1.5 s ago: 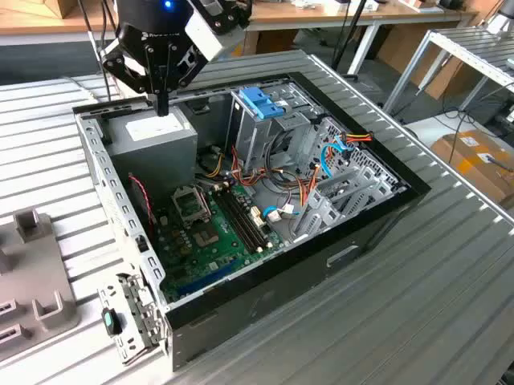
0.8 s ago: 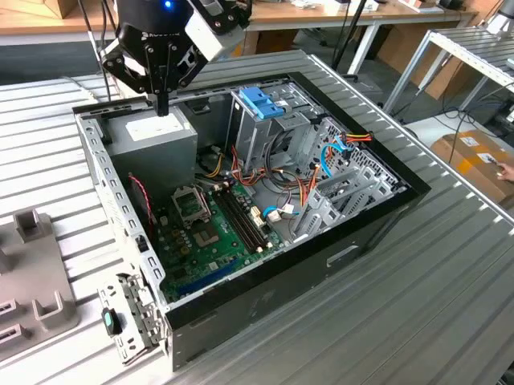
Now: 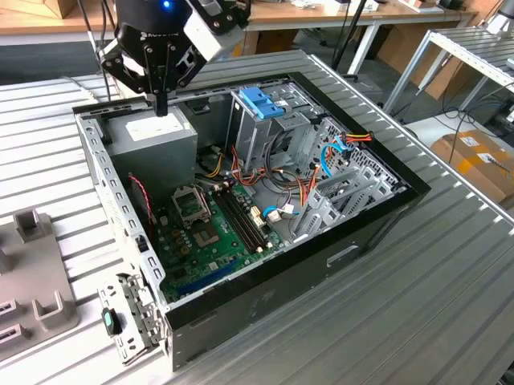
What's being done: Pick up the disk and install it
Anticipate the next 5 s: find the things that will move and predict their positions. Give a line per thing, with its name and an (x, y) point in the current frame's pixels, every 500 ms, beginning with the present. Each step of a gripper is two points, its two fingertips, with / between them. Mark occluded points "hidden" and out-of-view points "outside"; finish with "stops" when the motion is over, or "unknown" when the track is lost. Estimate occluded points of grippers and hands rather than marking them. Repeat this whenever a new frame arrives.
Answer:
black two-finger gripper: (160, 115)/(165, 115) (153, 117)/(158, 116) (146, 119)/(150, 118) (138, 120)/(143, 120) (131, 122)/(136, 121) (125, 123)/(129, 123) (118, 125)/(123, 124) (112, 126)/(117, 125) (112, 126)/(116, 125) (111, 127)/(116, 126) (106, 127)/(111, 127)

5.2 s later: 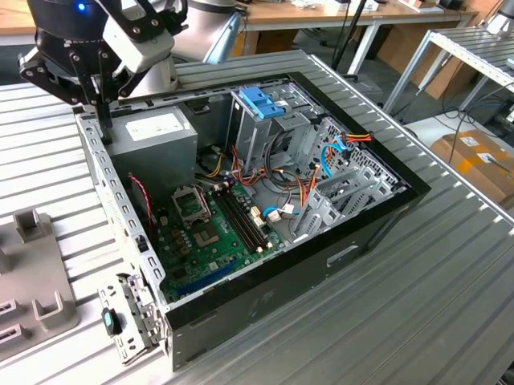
black two-finger gripper: (104, 128)/(109, 127) (98, 129)/(103, 128) (91, 130)/(96, 130) (83, 132)/(89, 131) (77, 134)/(82, 133) (72, 134)/(77, 134) (70, 135)/(75, 134) (70, 135)/(75, 134) (66, 136)/(71, 135) (62, 137)/(67, 136) (57, 138)/(62, 137)

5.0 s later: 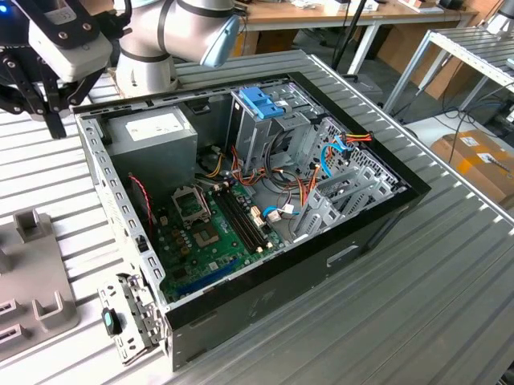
black two-finger gripper: (57, 138)/(62, 137) (52, 139)/(57, 138) (47, 140)/(52, 139) (42, 141)/(47, 140) (41, 141)/(46, 141) (40, 142)/(45, 141) (35, 143)/(41, 142) (31, 143)/(36, 142) (23, 145)/(29, 144) (14, 147)/(20, 146) (9, 147)/(15, 147)

